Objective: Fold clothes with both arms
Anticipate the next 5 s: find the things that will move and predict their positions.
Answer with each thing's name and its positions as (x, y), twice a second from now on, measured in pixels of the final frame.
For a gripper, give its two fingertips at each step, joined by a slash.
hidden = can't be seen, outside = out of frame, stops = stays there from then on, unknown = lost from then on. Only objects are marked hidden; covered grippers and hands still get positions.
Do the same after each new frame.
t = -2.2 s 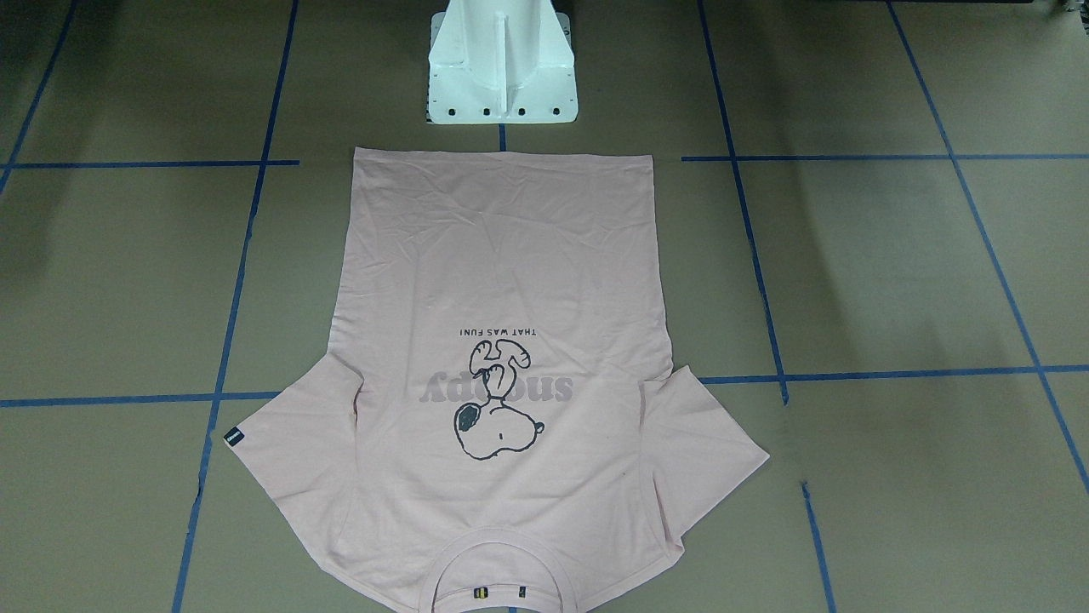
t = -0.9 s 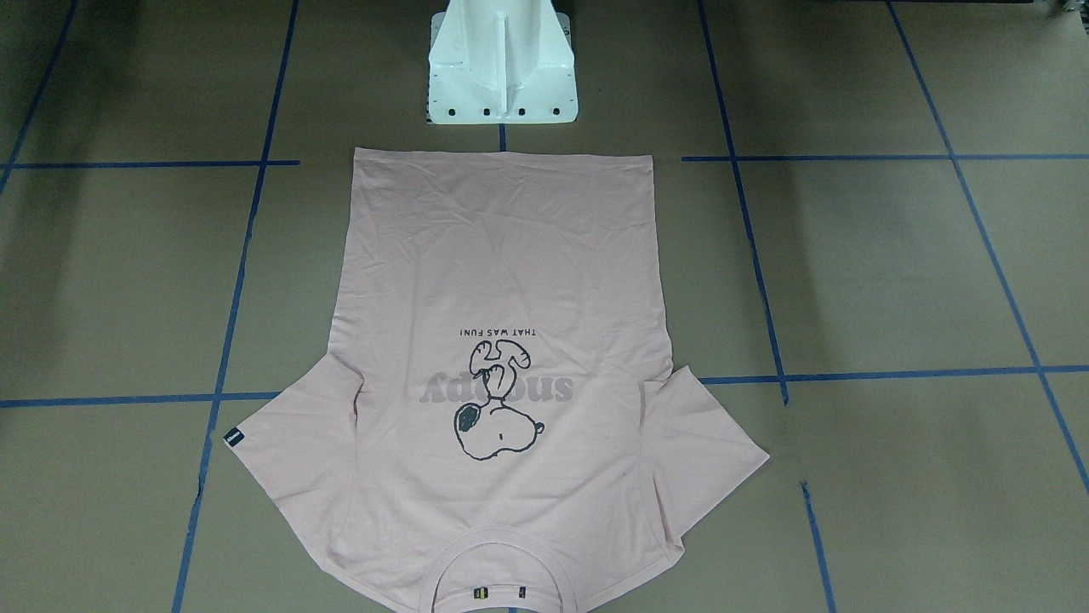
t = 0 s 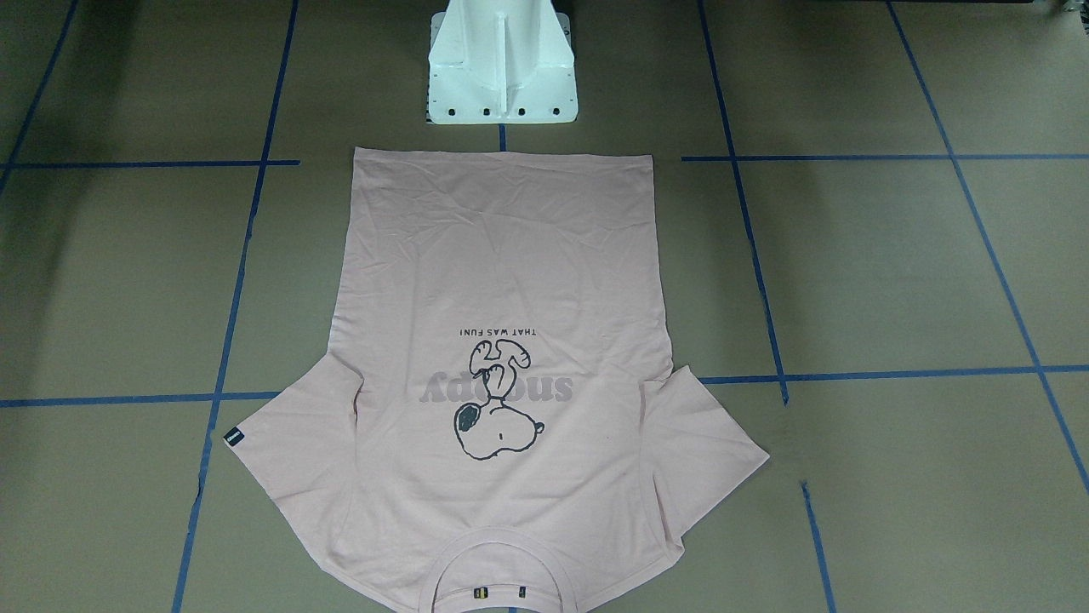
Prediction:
robot's left gripper: outside outside/(1056, 321) outside/(1021, 322) stops
robot's right gripper: outside outside (125, 440)/(45, 443) (206, 431)/(144, 433) (240, 436)/(189, 437) (247, 435)/(204, 436) (254, 434)/(219, 435) (256, 438)/(225, 439) (253, 440)/(222, 441) (250, 441)/(224, 441) (259, 447)/(258, 447)

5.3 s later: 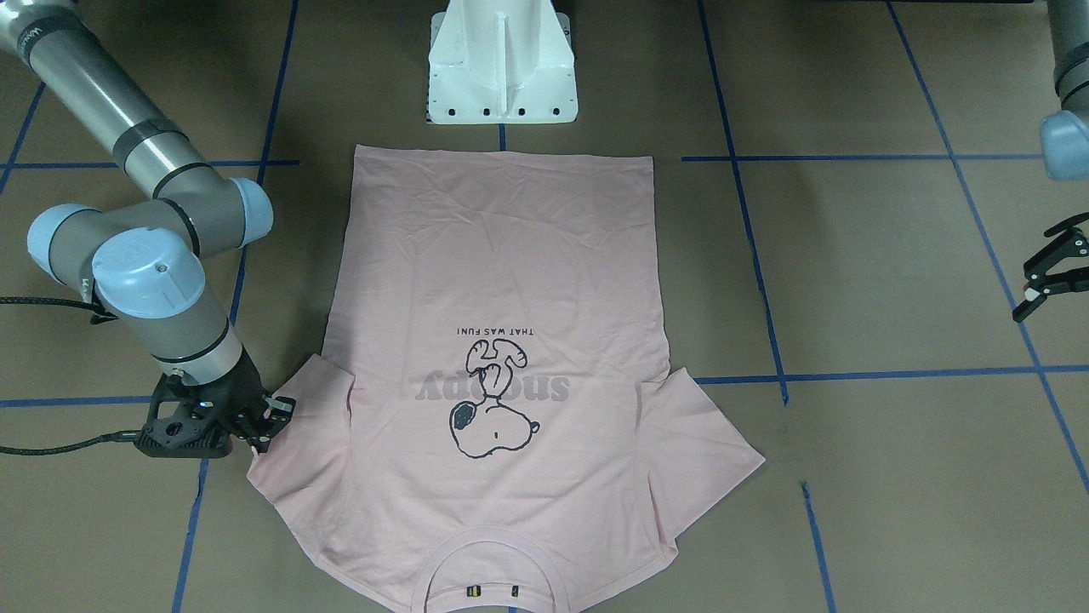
robot's left gripper: outside/(1020, 321) outside/(1020, 321) outside/(1020, 321) (1083, 372)/(1003, 326) (977, 394)/(905, 357) (859, 415)/(809, 399) (807, 453)/(767, 447) (782, 469)/(747, 465) (767, 469)/(738, 466) (741, 463)/(734, 463) (731, 462)/(730, 462)
robot's right gripper: (291, 452)/(290, 452) (372, 453)/(371, 452) (392, 453)/(378, 451) (400, 456)/(334, 449) (272, 430)/(192, 435) (129, 377)/(47, 394) (106, 365)/(25, 381) stops

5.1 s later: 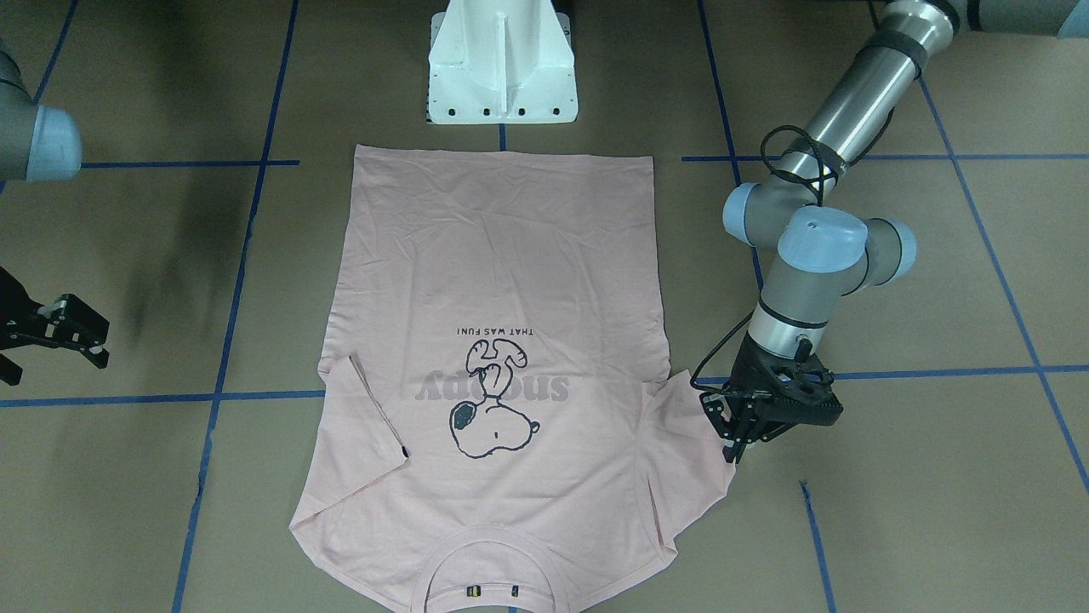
robot's left gripper: (721, 455)/(720, 455) (641, 428)/(640, 428) (615, 444)/(614, 444) (613, 413)/(570, 411) (633, 312)/(567, 295) (625, 230)/(565, 208) (633, 183)/(585, 172) (647, 175)/(617, 172) (659, 169)/(630, 166) (652, 166)/(635, 164) (643, 165)/(642, 165)
robot's right gripper: (103, 364)/(23, 381) (104, 366)/(24, 382) (106, 367)/(25, 383) (113, 360)/(33, 375) (211, 296)/(141, 305) (321, 188)/(264, 190) (357, 141)/(310, 138) (363, 133)/(318, 130) stops

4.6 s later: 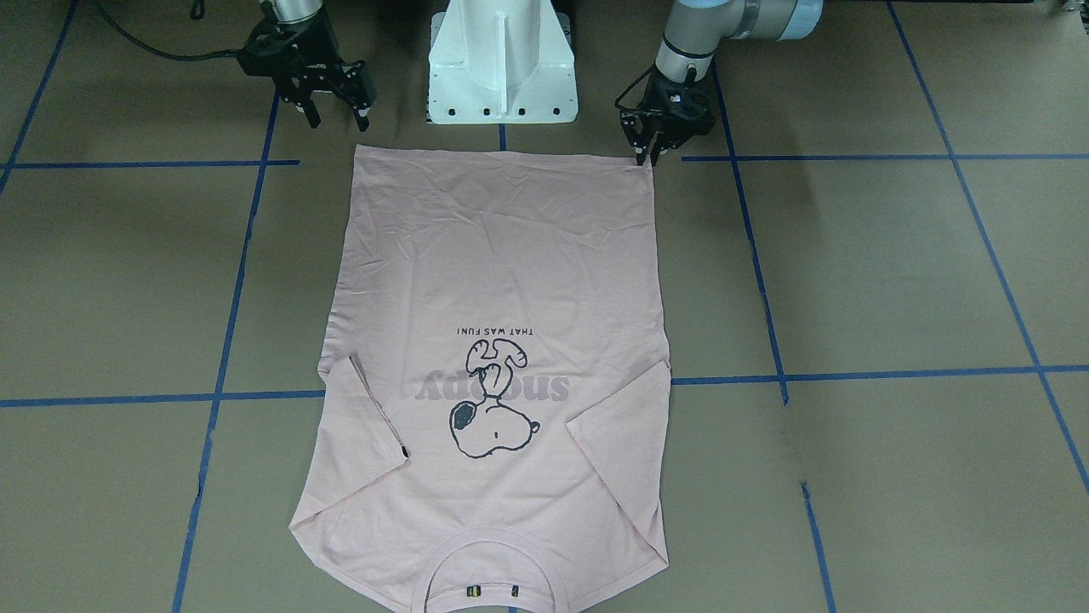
robot's right gripper: (365, 131)/(320, 129) (368, 128)/(325, 125) (368, 131)/(341, 126) (375, 141)/(359, 137) (370, 150)/(353, 145) (368, 155)/(350, 149) (365, 159)/(349, 155) (361, 163)/(350, 160) (364, 163)/(352, 159) (368, 162)/(356, 158) (364, 160)/(363, 160)

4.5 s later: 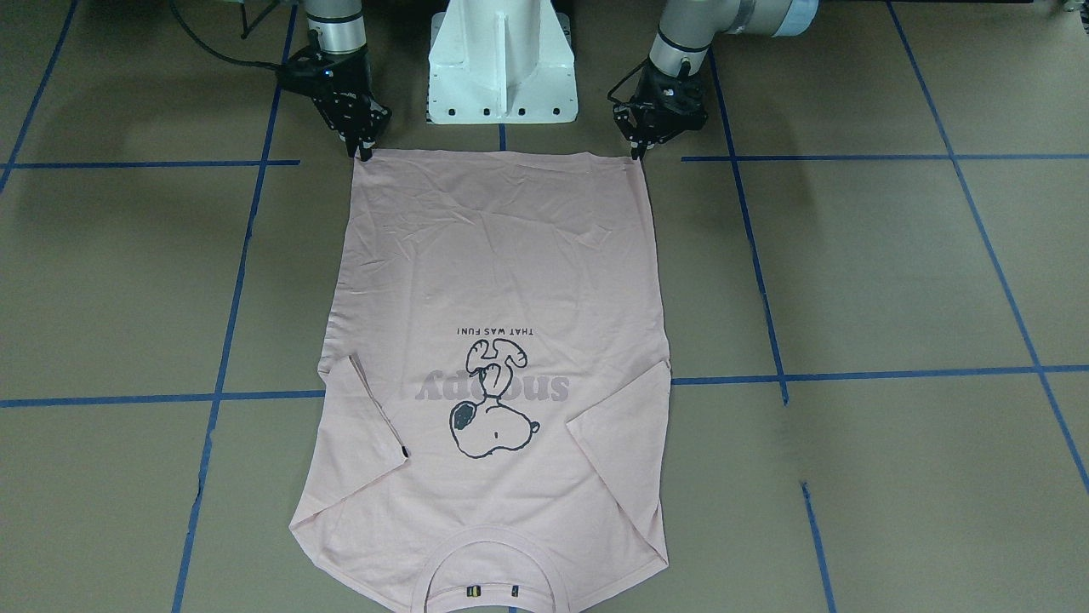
pink Snoopy T-shirt: (492, 385) (492, 385) (490, 347) (487, 289) (486, 252) (490, 291) (495, 331) (500, 355) stops
robot's left gripper: (635, 160)/(634, 160) (632, 159)/(631, 159) (621, 135)/(621, 135) (606, 32)/(605, 31) (612, 42)/(611, 42) (646, 168)/(644, 168) (680, 277)/(679, 277) (701, 395)/(700, 395) (720, 415)/(681, 408) (731, 362)/(664, 344) (699, 277)/(644, 261)
robot's right gripper: (368, 162)/(355, 158) (365, 160)/(362, 160) (360, 149)/(360, 149) (332, 41)/(331, 41) (329, 28)/(328, 28) (327, 144)/(326, 143) (303, 286)/(301, 285) (304, 428)/(303, 427) (335, 464)/(290, 454) (314, 434)/(243, 428) (288, 415)/(215, 415)

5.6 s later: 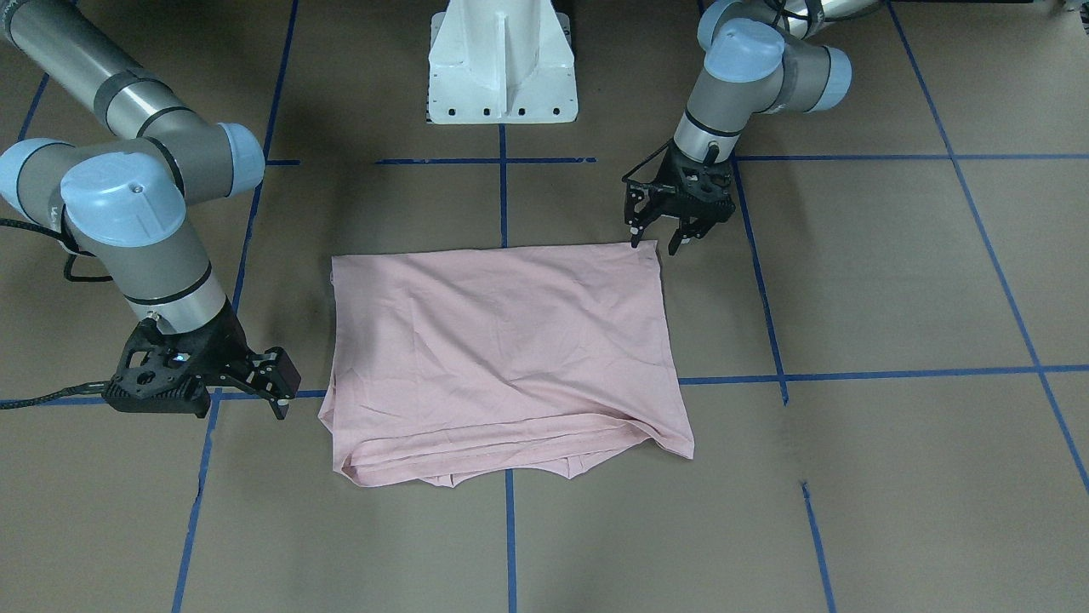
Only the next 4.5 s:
pink Snoopy T-shirt: (504, 359) (504, 359) (504, 359) (513, 365) (547, 385) (579, 405) (599, 426) (618, 448) (624, 455) (624, 455)
robot's left gripper: (667, 253)/(633, 246) (663, 250)/(633, 244) (651, 250)/(646, 249) (661, 254)/(660, 254) (734, 341)/(734, 341) (801, 495)/(801, 494) (826, 558)/(817, 556) (863, 530)/(795, 508) (870, 518)/(793, 494) (868, 515)/(792, 492)
robot's right gripper: (283, 415)/(210, 414) (282, 415)/(209, 414) (281, 415)/(208, 414) (278, 415)/(205, 414) (278, 415)/(205, 414) (279, 415)/(206, 414) (290, 414)/(217, 413) (383, 410)/(319, 405) (488, 426)/(444, 418) (498, 426)/(462, 419)

